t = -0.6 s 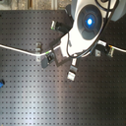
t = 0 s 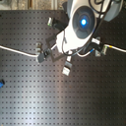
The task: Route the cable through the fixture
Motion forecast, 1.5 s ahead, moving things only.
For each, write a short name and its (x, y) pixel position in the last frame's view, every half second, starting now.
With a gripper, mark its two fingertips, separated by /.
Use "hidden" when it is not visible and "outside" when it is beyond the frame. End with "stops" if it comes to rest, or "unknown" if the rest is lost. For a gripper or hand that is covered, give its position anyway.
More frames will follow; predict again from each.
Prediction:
white cable with colored bands: (64, 45) (64, 44) (64, 43) (63, 42)
robot's right gripper: (75, 42)/(76, 41) (74, 37)/(75, 36) (74, 32)/(75, 31) (73, 29)/(73, 28)

